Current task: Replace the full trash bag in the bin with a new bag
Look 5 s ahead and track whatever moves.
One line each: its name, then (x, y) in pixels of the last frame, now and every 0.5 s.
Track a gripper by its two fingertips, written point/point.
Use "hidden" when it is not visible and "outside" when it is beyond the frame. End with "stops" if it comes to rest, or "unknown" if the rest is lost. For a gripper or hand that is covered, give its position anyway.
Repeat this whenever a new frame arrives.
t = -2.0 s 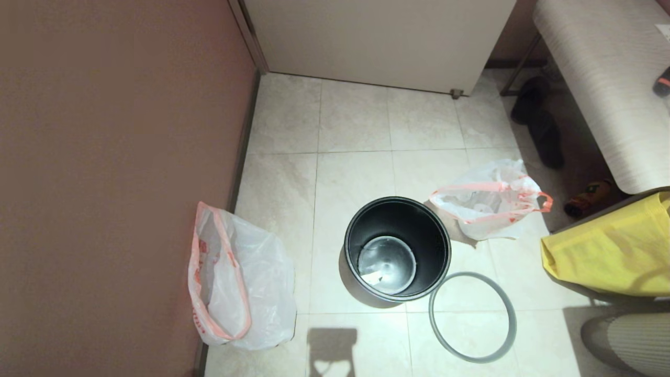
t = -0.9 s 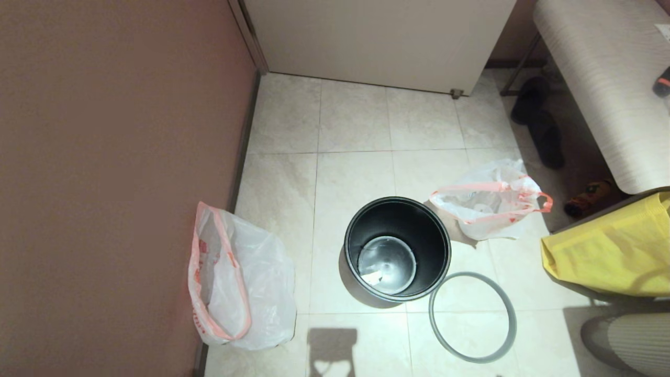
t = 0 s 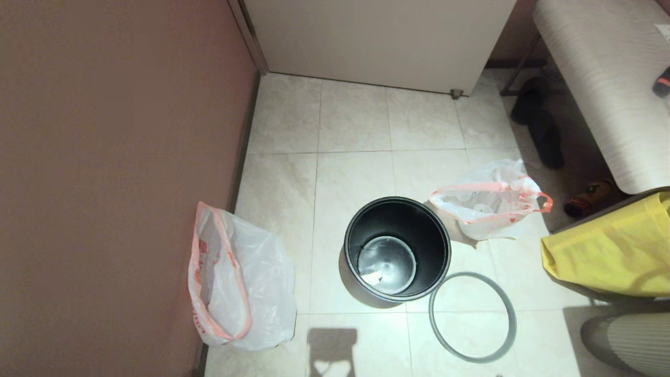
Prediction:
robot's left gripper: outside outside outside outside outside (31, 283)/(32, 283) (154, 235)/(155, 235) (231, 263)/(232, 263) (246, 284)/(246, 285) (235, 291)/(255, 290) (230, 295)/(261, 288)

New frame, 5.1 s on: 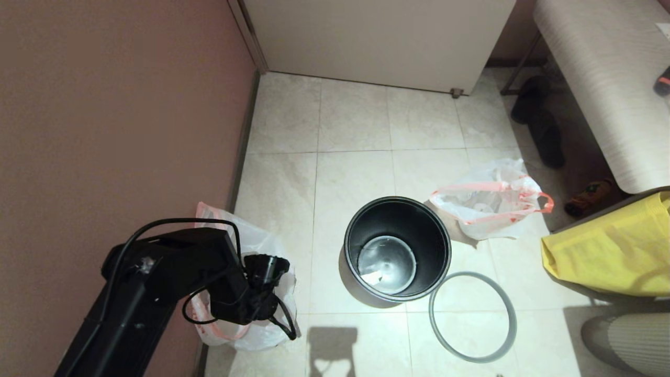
large white drawstring trash bag: (242, 280) (242, 280) (242, 280) (244, 278) (246, 276) (253, 264) (230, 260) (199, 258) (181, 253) (260, 235) (339, 230)
robot's left gripper: (229, 295)/(261, 288) (221, 292)/(257, 285) (227, 293)/(251, 288) (239, 291)/(240, 291) (238, 282)/(239, 282) (236, 255)/(237, 255) (184, 223)/(185, 223) (92, 190)/(93, 189) (88, 132)/(88, 131) (232, 90)/(234, 89) (316, 104)/(318, 103)

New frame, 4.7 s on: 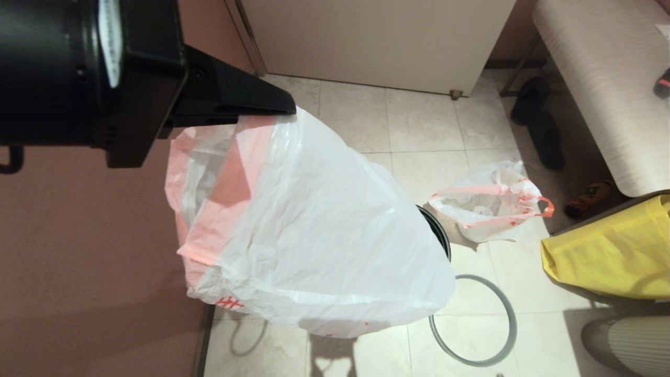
large white drawstring trash bag: (306, 228) (368, 232) (358, 258) (343, 286) (331, 287) (345, 269) (353, 260) (354, 251) (354, 244) (352, 241) (350, 236)
robot's left gripper: (285, 102)/(287, 101) (334, 87)/(336, 86) (340, 163)/(342, 163) (326, 190)/(327, 190) (368, 193)/(370, 193) (378, 142)/(379, 142) (351, 129)/(352, 128) (347, 116)/(348, 115) (340, 117)/(341, 116) (338, 109)/(339, 108) (343, 112)/(343, 112)
robot's right gripper: outside outside outside outside outside outside outside outside outside outside (546, 298)/(547, 297)

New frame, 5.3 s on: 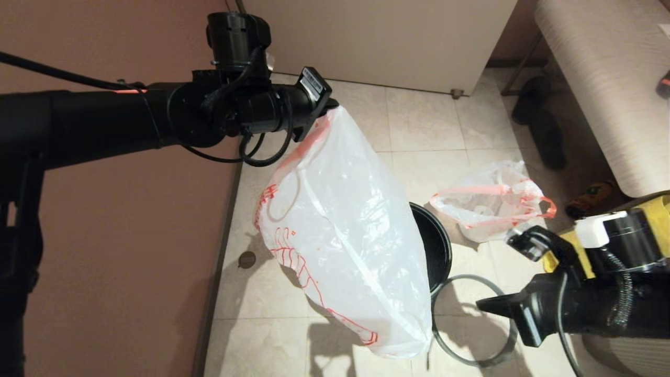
large white drawstring trash bag: (349, 236) (343, 237) (341, 239) (342, 240) (342, 234) (346, 233) (352, 234) (359, 234) (362, 225) (361, 222) (372, 222)
robot's left gripper: (337, 107)/(337, 106) (339, 113)/(340, 113) (353, 115)/(354, 115) (364, 118)/(364, 118) (364, 118)/(364, 117) (374, 132)/(375, 131) (387, 136)/(387, 136) (388, 175)/(389, 174) (358, 185)/(388, 171) (312, 179)/(351, 160) (313, 188)/(356, 169)
robot's right gripper: (479, 301)/(479, 300) (437, 321)/(438, 320) (424, 332)/(424, 331) (393, 348)/(393, 347) (361, 336)/(362, 336) (369, 265)/(370, 265) (387, 240)/(388, 239) (397, 252)/(398, 252) stops

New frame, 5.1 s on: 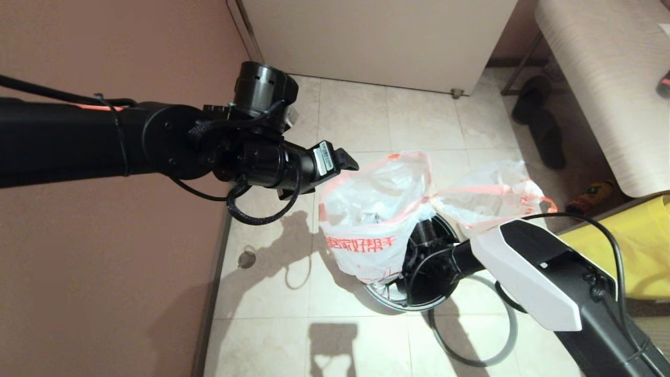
robot's left gripper: (312, 188)/(356, 169) (321, 195)/(368, 177) (319, 198)/(366, 181) (309, 191)/(356, 173) (301, 184)/(349, 165) (297, 184)/(346, 164) (292, 179)/(342, 157) (296, 184)/(345, 164) (288, 180)/(336, 160) (293, 212)/(342, 196) (310, 239)/(357, 220)
robot's right gripper: (400, 257)/(400, 257) (419, 268)/(419, 267) (432, 241)/(433, 241) (430, 186)/(455, 180) (430, 165)/(470, 155) (438, 160)/(491, 143) (409, 167)/(460, 153) (393, 161)/(444, 149) (392, 184)/(438, 168) (421, 185)/(424, 184) (432, 188)/(433, 188)

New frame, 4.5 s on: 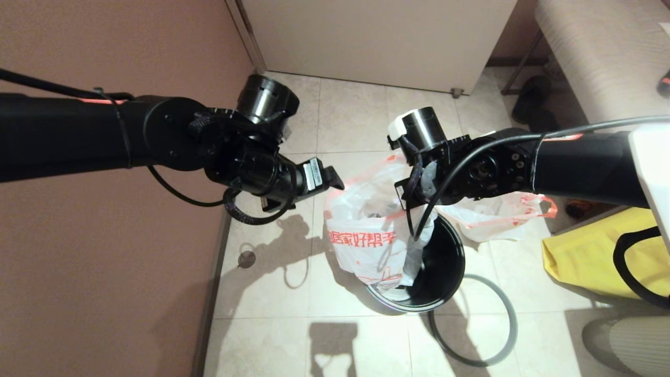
large white drawstring trash bag: (380, 224) (382, 224) (384, 224) (385, 224) (388, 223) (410, 224) (425, 235) (427, 250) (417, 269) (404, 266) (391, 250)
black round trash bin: (409, 261) (409, 261) (409, 261) (409, 261) (409, 261) (409, 261) (409, 261) (409, 260) (407, 256) (399, 249) (388, 239)
robot's left gripper: (293, 205)/(341, 189) (308, 240)/(356, 222) (320, 231)/(360, 211) (322, 227)/(359, 207) (342, 229)/(354, 223) (366, 244)/(367, 244) (366, 274)/(367, 274) (367, 300)/(367, 300) (355, 332)/(356, 332) (344, 345)/(345, 345) (342, 292)/(342, 292)
robot's right gripper: (418, 186)/(426, 183) (432, 188)/(433, 188) (427, 187)/(428, 187) (428, 184)/(429, 184) (430, 181)/(431, 181) (475, 197)/(476, 197) (505, 237)/(506, 237) (499, 268)/(500, 268) (473, 279)/(474, 279) (459, 281)/(460, 281) (444, 241)/(445, 241)

